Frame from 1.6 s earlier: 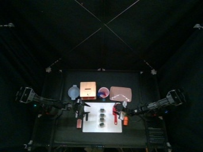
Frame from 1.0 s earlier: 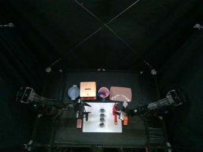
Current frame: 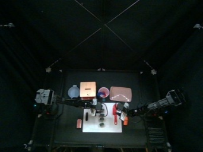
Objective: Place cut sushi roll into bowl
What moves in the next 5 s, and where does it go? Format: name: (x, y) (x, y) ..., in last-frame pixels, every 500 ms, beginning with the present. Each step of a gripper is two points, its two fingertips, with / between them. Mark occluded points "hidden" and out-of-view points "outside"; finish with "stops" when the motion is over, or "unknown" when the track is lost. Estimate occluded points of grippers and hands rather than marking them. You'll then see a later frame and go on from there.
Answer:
sushi roll piece: (102, 110) (102, 110) (99, 109) (93, 106) (80, 90) (73, 90) (74, 91) (75, 93) stops
robot's left gripper: (104, 106)/(103, 113) (104, 106)/(103, 113) (104, 107)/(103, 112) (96, 105)/(95, 110) (79, 91)/(80, 95) (72, 86)/(75, 90) (72, 88)/(74, 91) (72, 87)/(76, 92) (86, 99)/(86, 106) (101, 110)/(100, 117) (103, 112)/(101, 119)

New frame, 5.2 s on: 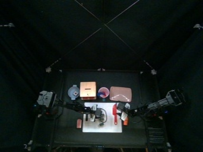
sushi roll piece: (102, 116) (102, 116) (96, 111) (85, 97) (78, 92) (74, 92) (73, 93) stops
robot's left gripper: (103, 112)/(102, 119) (103, 113)/(102, 118) (99, 111)/(98, 116) (85, 95)/(86, 100) (75, 88)/(77, 92) (73, 91)/(75, 94) (73, 90)/(76, 94) (80, 91)/(82, 97) (96, 107)/(96, 115) (102, 116)/(101, 123) (103, 117)/(101, 124)

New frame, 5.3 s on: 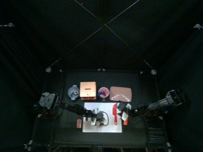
sushi roll piece: (101, 120) (95, 111) (82, 95) (75, 89) (74, 91) stops
sushi roll piece: (101, 125) (101, 125) (101, 125) (101, 125) (101, 125) (101, 125) (101, 125) (101, 125) (101, 125) (101, 125) (98, 122)
robot's left gripper: (103, 118)/(102, 123) (97, 110)/(96, 115) (80, 92)/(82, 96) (72, 88)/(75, 91) (73, 90)/(75, 93) (73, 88)/(77, 92) (89, 102)/(89, 109) (103, 117)/(102, 124) (104, 121)/(103, 128) (104, 123)/(103, 130) (102, 123)/(101, 129)

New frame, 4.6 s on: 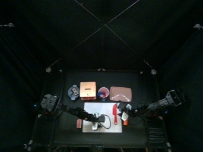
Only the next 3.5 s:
sushi roll piece: (101, 125) (98, 121) (91, 110) (80, 93) (75, 91) (74, 92) stops
robot's left gripper: (103, 123)/(102, 129) (102, 123)/(101, 129) (95, 109)/(94, 115) (80, 89)/(82, 94) (73, 86)/(77, 90) (74, 89)/(77, 93) (82, 91)/(84, 98) (87, 104)/(86, 112)
robot's right gripper: (117, 116)/(119, 111) (117, 116)/(119, 111) (117, 116)/(119, 111) (118, 116)/(120, 111) (118, 116)/(120, 110) (118, 115)/(120, 110) (117, 115)/(120, 110) (115, 114)/(116, 107)

